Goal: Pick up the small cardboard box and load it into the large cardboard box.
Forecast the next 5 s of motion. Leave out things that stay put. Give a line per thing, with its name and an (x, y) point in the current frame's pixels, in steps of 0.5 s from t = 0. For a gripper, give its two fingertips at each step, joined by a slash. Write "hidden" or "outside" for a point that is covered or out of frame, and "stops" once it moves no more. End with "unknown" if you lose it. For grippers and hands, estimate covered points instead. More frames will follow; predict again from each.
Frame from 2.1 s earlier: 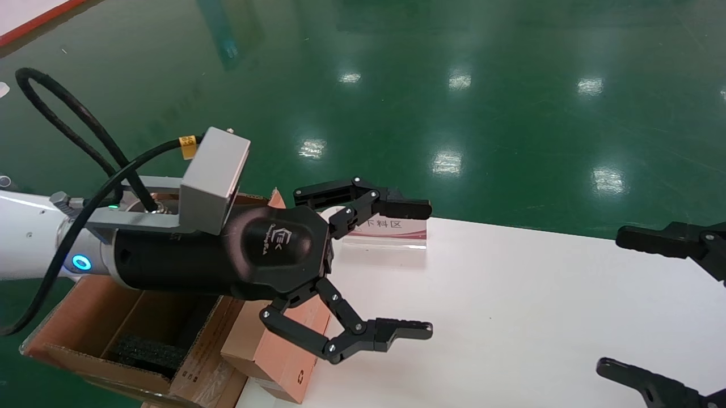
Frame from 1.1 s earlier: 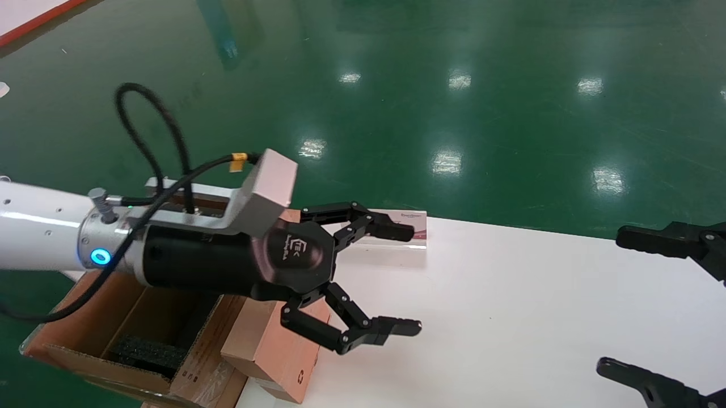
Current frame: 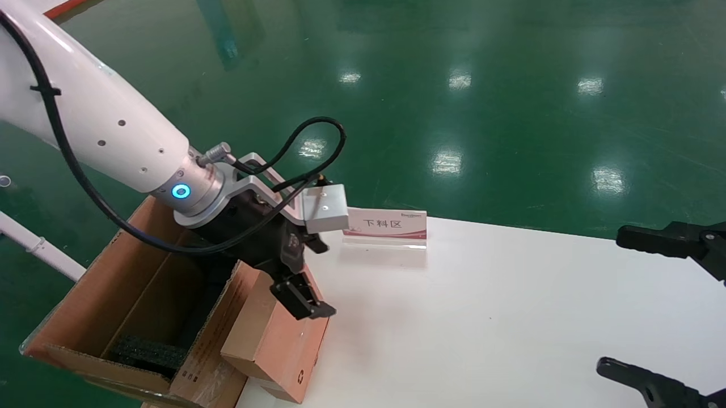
small cardboard box: (279, 325) (279, 325) (279, 325) (278, 325) (277, 326) (276, 326) (275, 326) (273, 323) (277, 287) (263, 172) (199, 182)
robot's left gripper: (338, 315)/(338, 262) (304, 300)/(295, 252) (291, 315)/(279, 268) (282, 326)/(268, 281) (280, 339)/(265, 294) (279, 342)/(265, 297) (280, 340)/(267, 299) (279, 334)/(270, 306) (291, 301)/(285, 285) (274, 190)/(265, 176) (188, 158)/(179, 144)
robot's right gripper: (694, 385)/(704, 260) (694, 385)/(704, 260) (694, 385)/(704, 260) (694, 385)/(704, 260) (694, 385)/(704, 260) (694, 385)/(704, 260) (691, 381)/(701, 262) (676, 357)/(685, 272) (665, 328)/(670, 291) (664, 312)/(665, 304) (664, 311)/(665, 305)

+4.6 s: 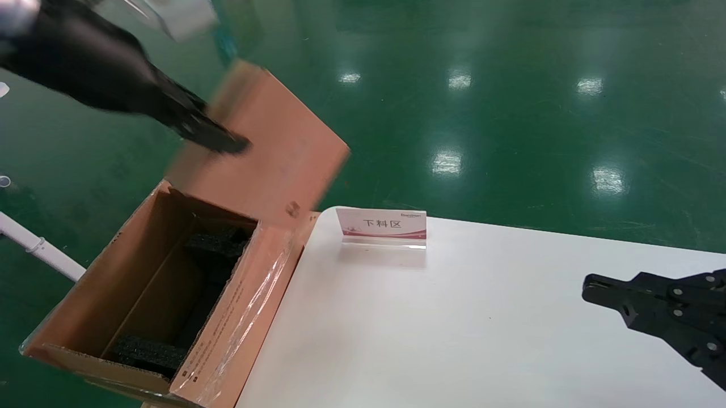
small cardboard box: (260, 148) (184, 190) (124, 231) (129, 262) (131, 272) (123, 269) (114, 265) (111, 265) (115, 269) (121, 271) (129, 268)
robot's left gripper: (258, 170)/(249, 156) (173, 167)/(163, 153) (137, 227)/(128, 214) (144, 258)/(135, 247) (141, 263)/(131, 254) (128, 258)/(117, 248) (121, 257)/(110, 247) (121, 259)/(112, 250) (124, 262)/(115, 254) (131, 264)/(122, 257) (139, 255)/(131, 248)
robot's right gripper: (664, 311)/(665, 305) (664, 311)/(665, 305) (664, 313)/(666, 303) (666, 329)/(670, 290) (678, 361)/(687, 270) (692, 382)/(702, 261) stops

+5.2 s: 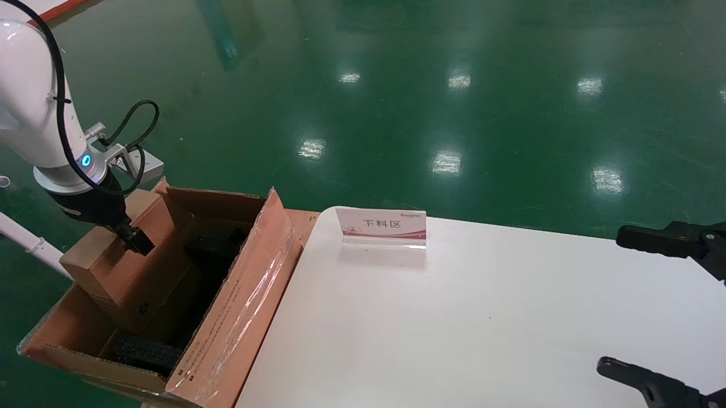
small cardboard box: (133, 263) (141, 256) (142, 270) (140, 271) (161, 292) (181, 313) stops
robot's left gripper: (141, 249)/(132, 242) (148, 247)/(140, 240) (148, 257)/(140, 251) (146, 258)/(137, 251) (149, 261)/(131, 247) (174, 248)/(148, 224) (240, 227)/(216, 196) (265, 233)/(245, 199) (328, 264)/(313, 224) (397, 299)/(387, 248) (445, 326)/(441, 255)

